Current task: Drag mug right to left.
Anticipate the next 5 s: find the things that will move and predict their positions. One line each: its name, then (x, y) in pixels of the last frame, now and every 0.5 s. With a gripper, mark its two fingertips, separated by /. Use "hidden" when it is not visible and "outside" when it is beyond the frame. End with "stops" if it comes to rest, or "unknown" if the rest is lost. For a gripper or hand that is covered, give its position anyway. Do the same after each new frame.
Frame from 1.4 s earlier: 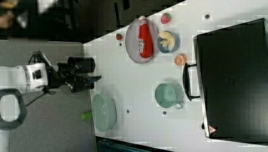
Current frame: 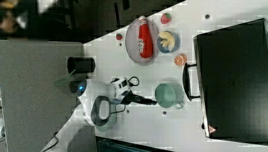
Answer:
green mug: (169, 95) (169, 95) (168, 95) (165, 94) (156, 94) (147, 95) (138, 96) (132, 95) (127, 94) (122, 95) (121, 95)
black robot gripper: (157, 103)/(152, 100) (160, 100)/(156, 99) (162, 98)/(159, 97) (158, 95)/(155, 94) (149, 95)/(146, 95) (142, 94)/(138, 93) (134, 92)/(131, 92) (128, 94)/(125, 94) (123, 96)/(120, 95) (119, 94)/(116, 94) (113, 95)/(107, 91)

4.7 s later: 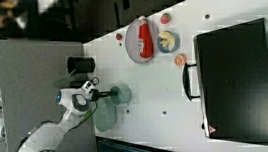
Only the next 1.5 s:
black robot gripper: (117, 94)/(114, 93) (110, 97)/(101, 90) (102, 100)/(87, 87) (94, 103)/(73, 84)

